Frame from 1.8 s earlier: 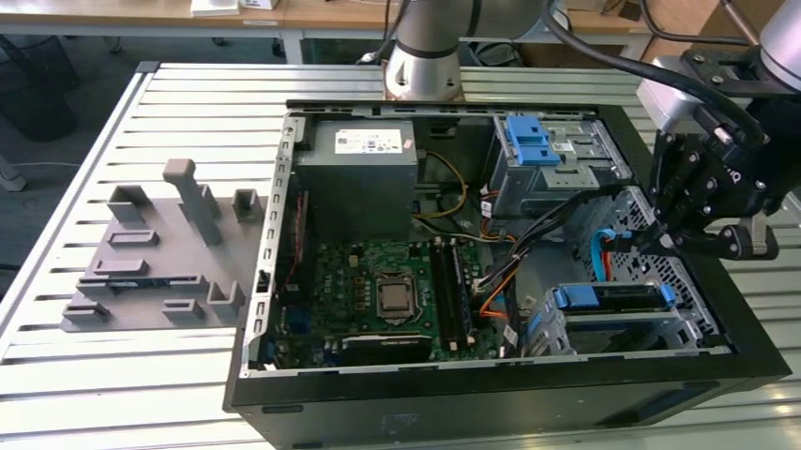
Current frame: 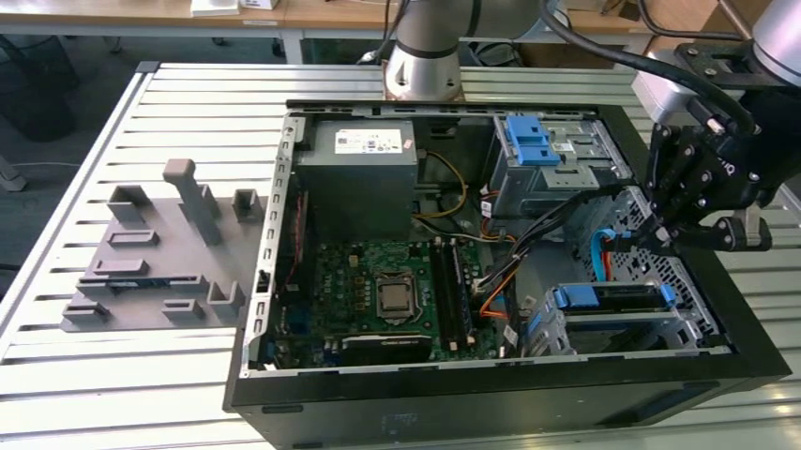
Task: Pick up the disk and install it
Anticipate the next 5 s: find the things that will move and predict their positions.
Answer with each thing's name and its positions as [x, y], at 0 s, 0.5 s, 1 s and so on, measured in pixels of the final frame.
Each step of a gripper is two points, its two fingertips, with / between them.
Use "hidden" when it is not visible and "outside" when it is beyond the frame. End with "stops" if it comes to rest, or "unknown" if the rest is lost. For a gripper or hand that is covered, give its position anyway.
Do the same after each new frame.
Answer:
gripper: [648, 240]/[648, 241] [646, 236]/[646, 236] [644, 232]/[645, 232] [644, 231]/[644, 232] [644, 231]/[644, 232] [644, 231]/[644, 232] [645, 231]/[645, 232] [644, 231]/[644, 231] [642, 229]/[643, 231] [639, 224]/[645, 236] [636, 218]/[649, 242]

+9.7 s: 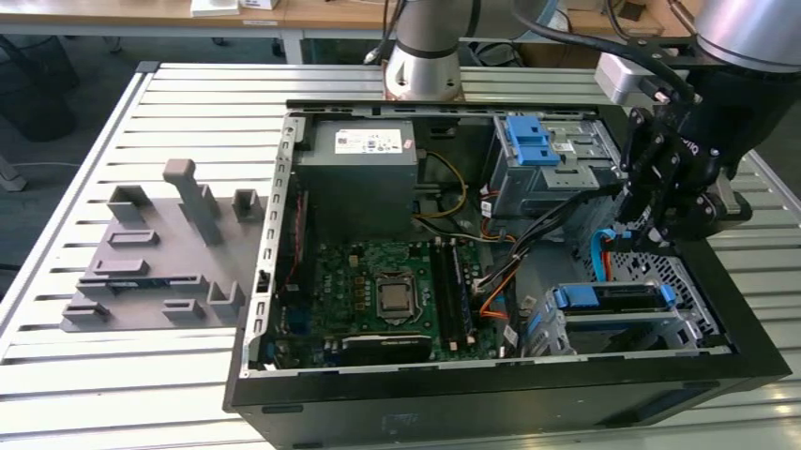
gripper: [628, 220]/[644, 248] [630, 227]/[639, 243] [632, 230]/[637, 239] [634, 234]/[639, 242] [636, 236]/[641, 245] [636, 237]/[642, 246] [636, 238]/[645, 252] [639, 244]/[644, 252] stops

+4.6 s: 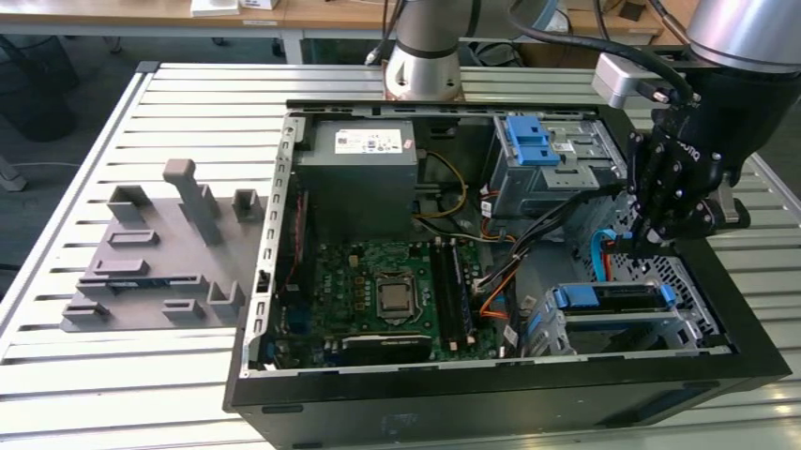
gripper: [640, 246]/[643, 251] [640, 246]/[643, 251] [637, 242]/[640, 247] [631, 234]/[634, 239] [634, 243]/[637, 248] [632, 242]/[635, 247] [629, 239]/[631, 244] [632, 247]/[635, 253] [636, 254]/[639, 260] [633, 257]/[636, 263] [636, 265]/[639, 271]

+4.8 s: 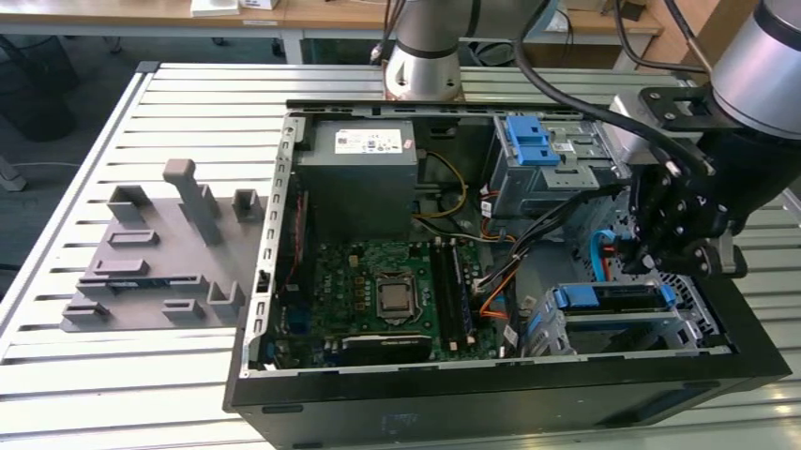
gripper: [635, 262]/[638, 268] [637, 268]/[640, 274] [637, 270]/[639, 276] [637, 273]/[640, 279] [637, 275]/[640, 281] stops

